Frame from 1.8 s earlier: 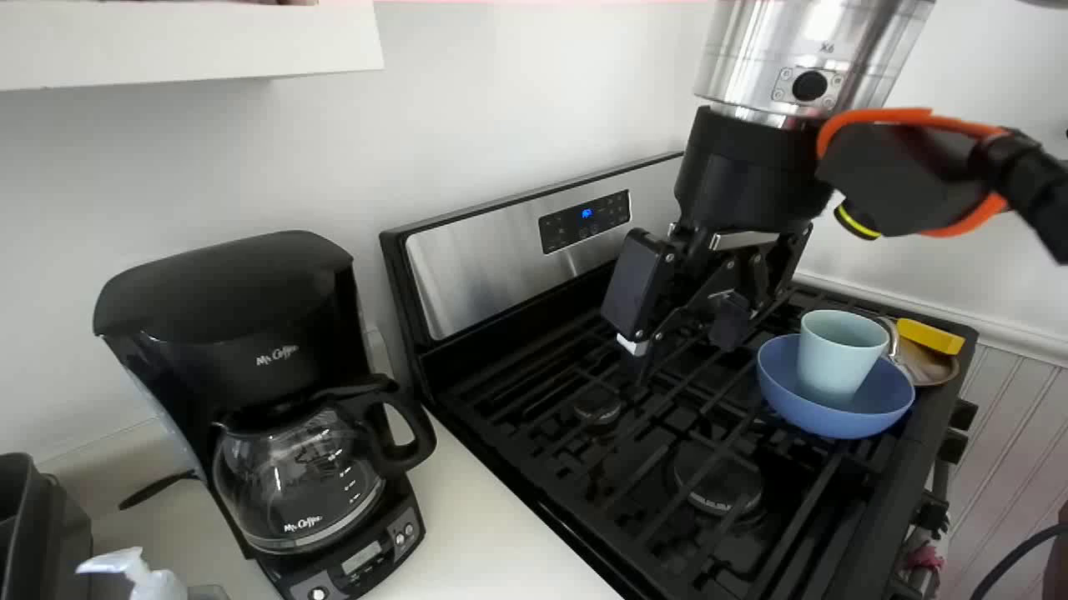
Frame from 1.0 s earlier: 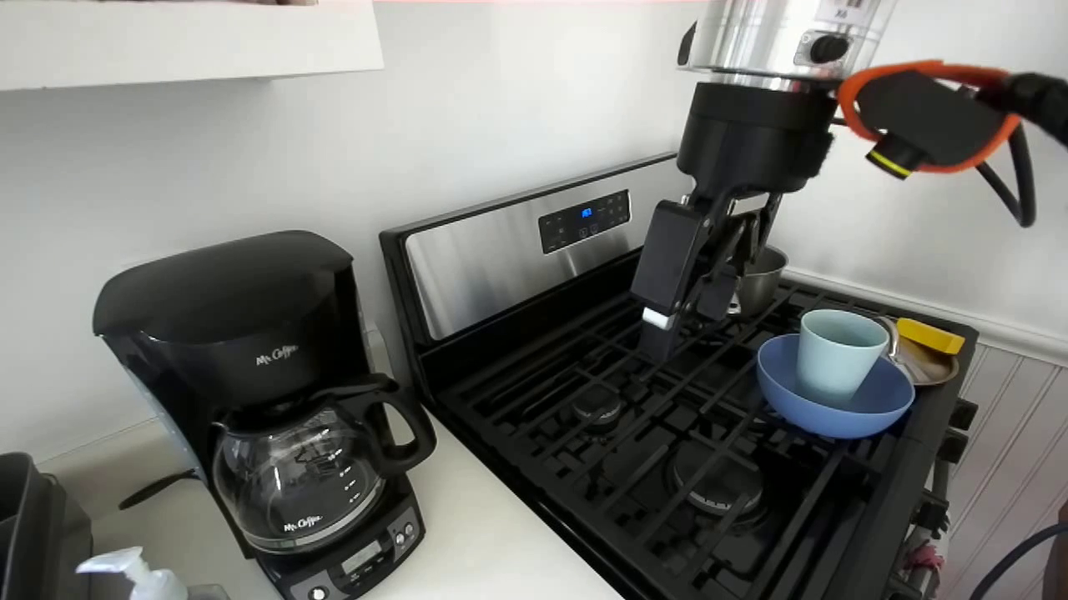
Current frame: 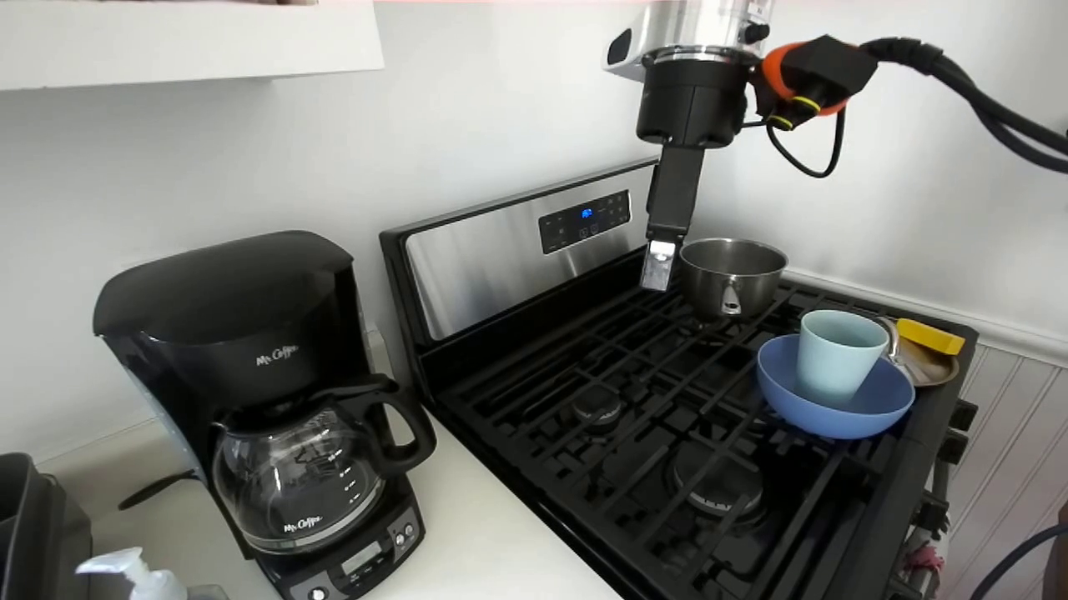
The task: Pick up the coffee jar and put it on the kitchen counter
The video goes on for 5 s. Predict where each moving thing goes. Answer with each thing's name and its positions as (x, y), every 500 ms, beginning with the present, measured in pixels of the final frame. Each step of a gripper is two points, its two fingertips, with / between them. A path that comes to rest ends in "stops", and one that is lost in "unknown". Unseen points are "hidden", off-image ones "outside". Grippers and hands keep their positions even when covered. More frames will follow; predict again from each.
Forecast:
glass coffee carafe: (312, 467) (312, 467) (312, 467) (312, 467) (312, 467) (312, 467) (312, 467) (313, 468) (313, 470) (319, 474) (331, 480)
gripper: (655, 271)/(653, 288) (577, 301)/(583, 340) (500, 344)/(517, 392) (476, 330)/(478, 381) (440, 363)/(433, 417) (406, 365)/(395, 414) (394, 376)/(384, 415) (375, 393)/(365, 427) (370, 403)/(364, 421) (371, 404)/(366, 423) (381, 410)/(377, 429)

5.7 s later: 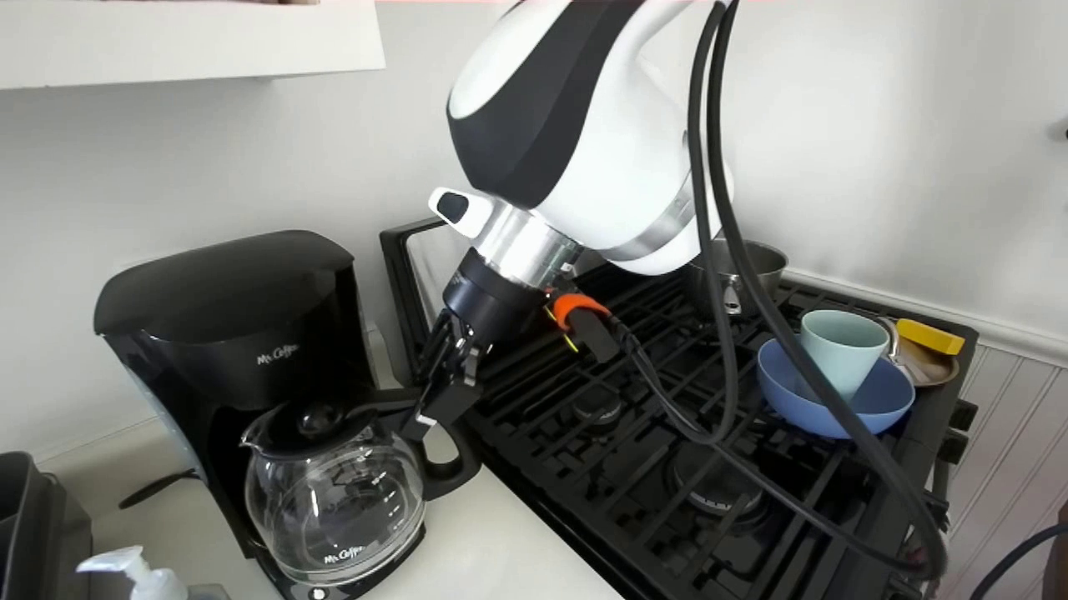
glass coffee carafe: (347, 488) (375, 504) (403, 531) (425, 540) (445, 546) (466, 551) (466, 557) (465, 564) (464, 570) stops
gripper: (409, 414)/(408, 435) (438, 429)/(441, 451) (461, 462)/(469, 488) (509, 472)/(526, 498) (522, 463)/(543, 487) (525, 470)/(548, 493) (524, 485)/(546, 507) (519, 494)/(540, 515) (516, 503)/(537, 525) (510, 509)/(533, 530) (511, 511)/(534, 532)

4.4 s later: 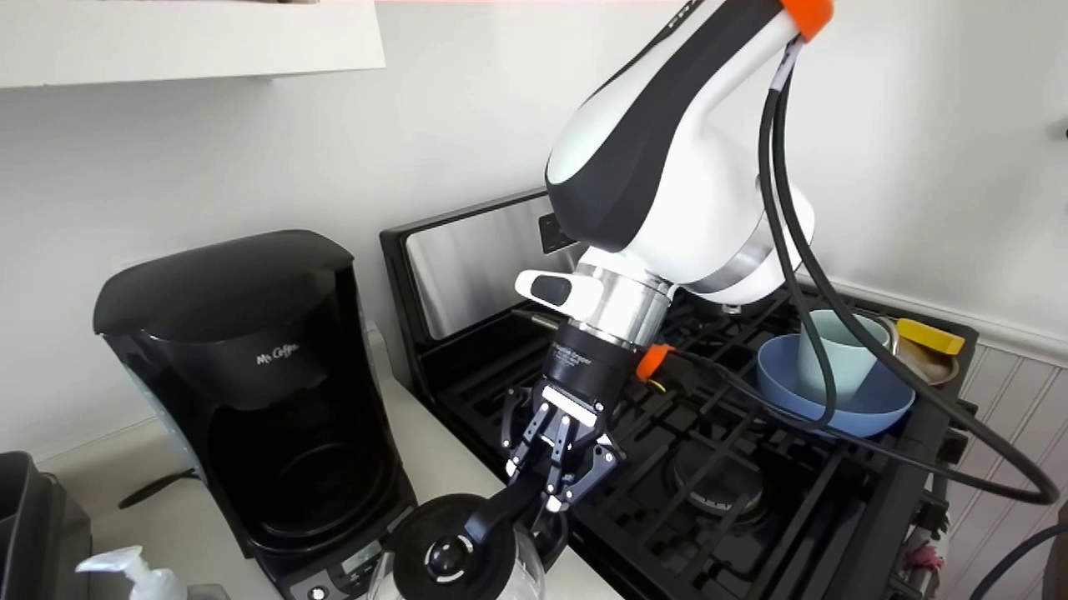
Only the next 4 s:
gripper: (513, 508)/(535, 529) (511, 511)/(534, 532) (510, 512)/(535, 533) (508, 511)/(533, 532) (504, 511)/(528, 531) (495, 504)/(541, 540) (488, 487)/(558, 540) (489, 439)/(552, 501) (503, 383)/(533, 461)

